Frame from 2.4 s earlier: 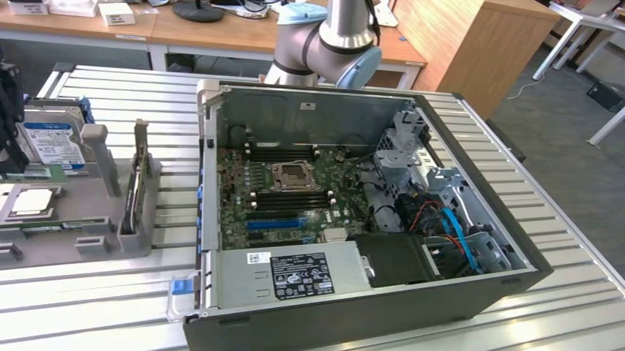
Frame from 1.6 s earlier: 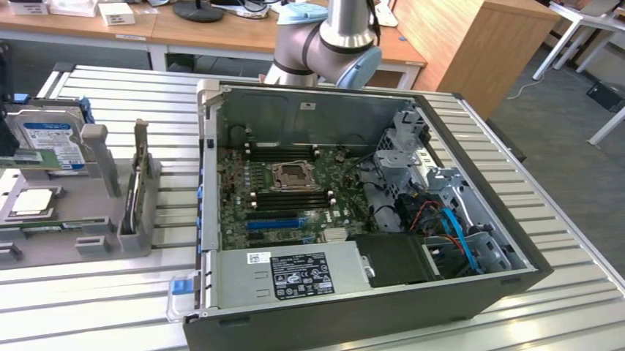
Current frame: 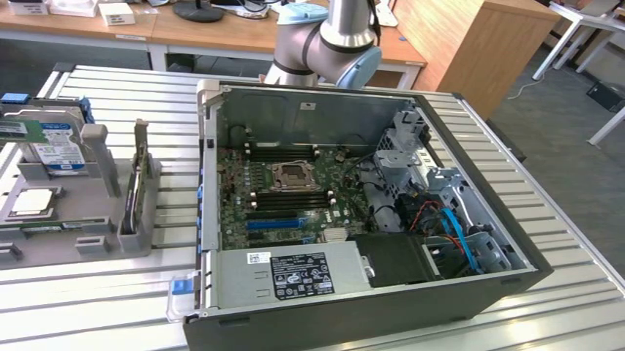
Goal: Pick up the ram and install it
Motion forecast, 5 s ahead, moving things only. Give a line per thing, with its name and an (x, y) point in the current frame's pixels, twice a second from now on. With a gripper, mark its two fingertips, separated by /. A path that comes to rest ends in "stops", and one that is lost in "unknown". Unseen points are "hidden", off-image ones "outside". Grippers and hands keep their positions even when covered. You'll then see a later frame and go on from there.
green RAM stick: (0, 132) (0, 131) (2, 131) (15, 130) (33, 130) (55, 130) (77, 130) (100, 130) (124, 130) (148, 131) (171, 131)
black robot gripper: outside outside (2, 127)/(5, 122) (23, 127)/(26, 122) (49, 127)/(52, 122) (75, 128)/(77, 123) (100, 128)/(102, 124) (124, 129)/(126, 124) (147, 129)/(149, 124) (170, 129)/(172, 124) (193, 129)/(195, 125)

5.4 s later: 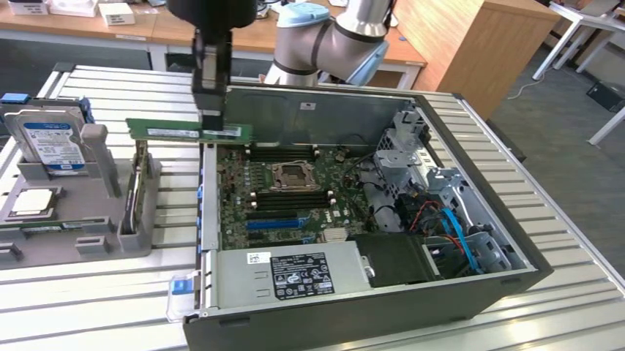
green RAM stick: (190, 132) (211, 132) (231, 132) (251, 132) (271, 132) (289, 132) (305, 133) (316, 133) (319, 130) (316, 124) (315, 124)
black robot gripper: (212, 130)/(213, 125) (234, 130)/(235, 125) (254, 131)/(255, 126) (273, 131)/(274, 126) (293, 131)/(294, 126) (311, 132)/(312, 127) (327, 132)/(328, 127) (338, 132)/(339, 127) (341, 129)/(341, 124) (338, 123)/(338, 118) (337, 123)/(337, 118)

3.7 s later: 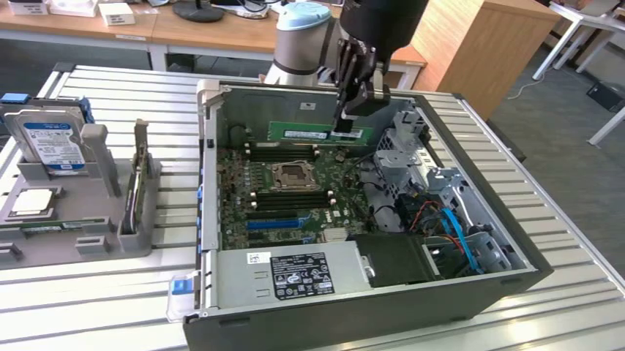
green RAM stick: (320, 134) (318, 128) (315, 123) (314, 124) (313, 126) (312, 127) (311, 128) (309, 133) (307, 137) (306, 142) (306, 145)
black robot gripper: (343, 133)/(343, 128) (340, 127)/(340, 122) (338, 122)/(338, 117) (336, 123)/(336, 119) (334, 125)/(334, 120) (333, 126)/(333, 121) (331, 127)/(331, 123) (330, 132)/(330, 127) (328, 136)/(328, 132) (327, 141)/(327, 136) (326, 144)/(326, 139)

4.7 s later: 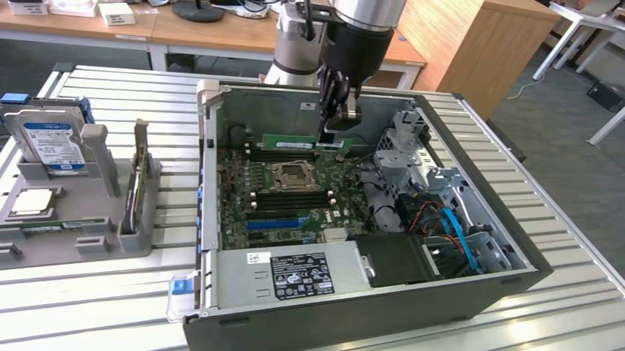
green RAM stick: (306, 144) (305, 146) (305, 148) (305, 149) (304, 151) (304, 154) (303, 160) (302, 165) (302, 168) (301, 171) (301, 174)
black robot gripper: (326, 143)/(326, 138) (326, 145)/(326, 140) (325, 147)/(325, 142) (325, 148)/(325, 143) (324, 151)/(324, 146) (323, 154)/(323, 149) (322, 160)/(322, 155) (320, 165)/(320, 160) (319, 168)/(319, 163) (317, 171)/(317, 166) (316, 174)/(316, 169)

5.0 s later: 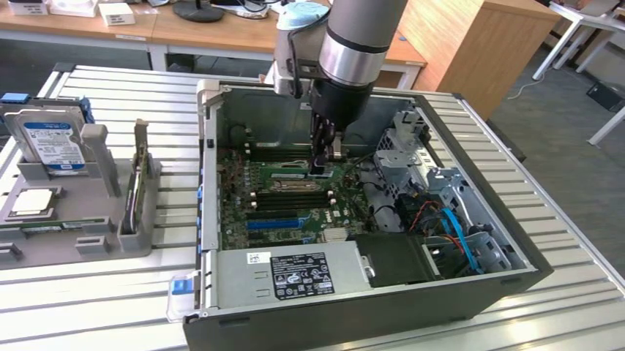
green RAM stick: (301, 174) (301, 175) (301, 176) (302, 178) (303, 179) (304, 180) (304, 182) stops
black robot gripper: (316, 174)/(316, 169) (317, 175)/(317, 170) (317, 176)/(317, 171) (318, 177)/(318, 172) (319, 178)/(319, 173) (320, 179)/(320, 174) (320, 181)/(320, 177) stops

